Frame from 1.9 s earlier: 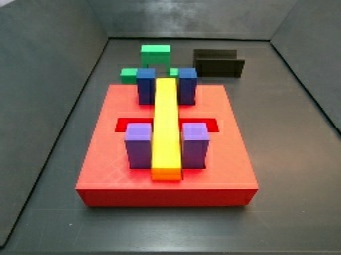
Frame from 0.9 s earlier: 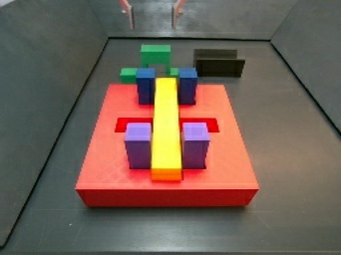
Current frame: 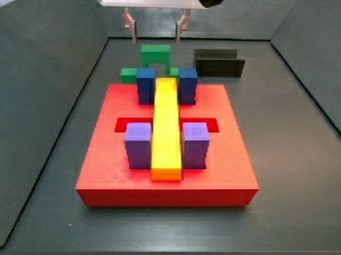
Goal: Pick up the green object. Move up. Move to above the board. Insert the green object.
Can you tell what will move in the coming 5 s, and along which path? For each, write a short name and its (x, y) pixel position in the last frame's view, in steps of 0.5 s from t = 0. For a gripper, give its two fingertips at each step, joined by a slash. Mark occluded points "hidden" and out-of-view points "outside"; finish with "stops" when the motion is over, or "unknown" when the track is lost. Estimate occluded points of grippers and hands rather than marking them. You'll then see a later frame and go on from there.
green arch block: (156, 68) (156, 68) (156, 68) (154, 67) (153, 68) (153, 68) (154, 69) (155, 54) (153, 17) hidden hidden
gripper: (176, 43)/(136, 42) (174, 51)/(135, 50) (171, 62)/(134, 60) (170, 66)/(133, 64) (161, 64)/(145, 63) (162, 65)/(146, 64) (162, 66)/(145, 65) (163, 47)/(145, 47) outside outside outside

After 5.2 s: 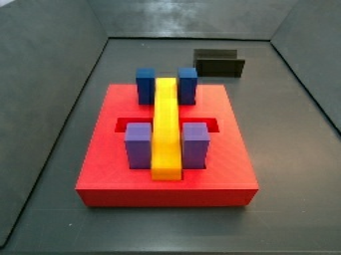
green arch block: hidden (175, 9) (173, 51) (169, 75) (168, 80) (171, 85) (170, 90) (168, 95) (168, 97) (170, 99) (171, 103)
gripper: outside outside (187, 39)/(157, 39) (183, 65)/(156, 65) (182, 72)/(155, 72) (185, 78)/(158, 77) (183, 82)/(157, 81) (180, 88)/(154, 87) (181, 89)/(155, 88) (184, 91)/(158, 90) (184, 95)/(159, 93)

